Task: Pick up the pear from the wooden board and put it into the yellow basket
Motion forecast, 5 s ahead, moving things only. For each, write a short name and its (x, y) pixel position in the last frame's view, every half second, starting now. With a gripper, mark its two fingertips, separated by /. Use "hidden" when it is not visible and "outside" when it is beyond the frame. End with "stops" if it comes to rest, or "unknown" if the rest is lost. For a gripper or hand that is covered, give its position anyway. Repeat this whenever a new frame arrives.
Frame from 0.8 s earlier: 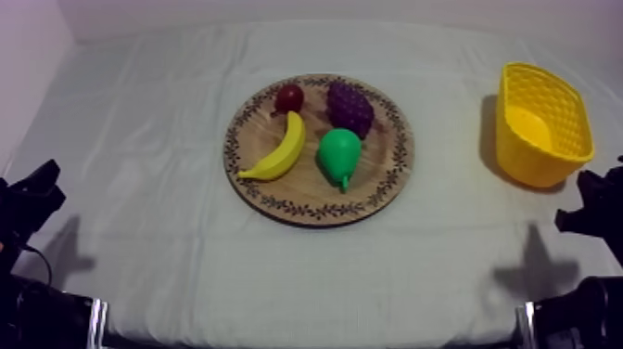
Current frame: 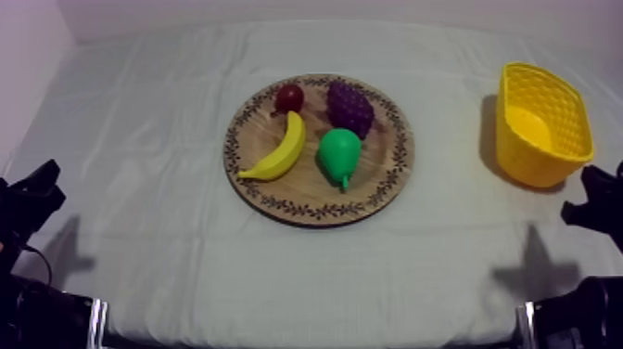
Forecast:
robot's right gripper: (579, 168)/(580, 168) (618, 99)/(619, 99) (613, 6)/(613, 6) outside (462, 27)/(463, 27) (400, 72)/(401, 72) (374, 86)/(397, 88) (335, 103)/(399, 106) (327, 122)/(386, 123) (311, 152)/(368, 149) (305, 161)/(361, 157)

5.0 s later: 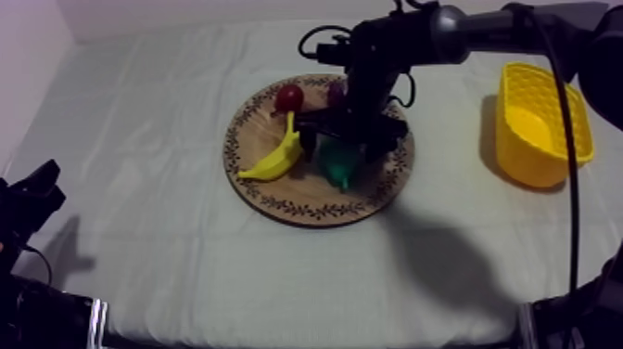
green toy pear: (340, 156) (338, 157) (378, 115) (419, 72) (535, 54) (559, 92) (528, 118) (528, 134) (538, 148) (541, 154) (541, 154)
robot's right gripper: (305, 161)/(361, 157) (307, 160)/(352, 155) (316, 155)/(354, 150) (383, 75)/(423, 77) (508, 37)/(545, 53) (537, 69)/(573, 90) (532, 60)/(584, 88) (570, 29)/(610, 51) (600, 108)/(606, 109) (563, 176)/(564, 176) (565, 171)/(565, 171)

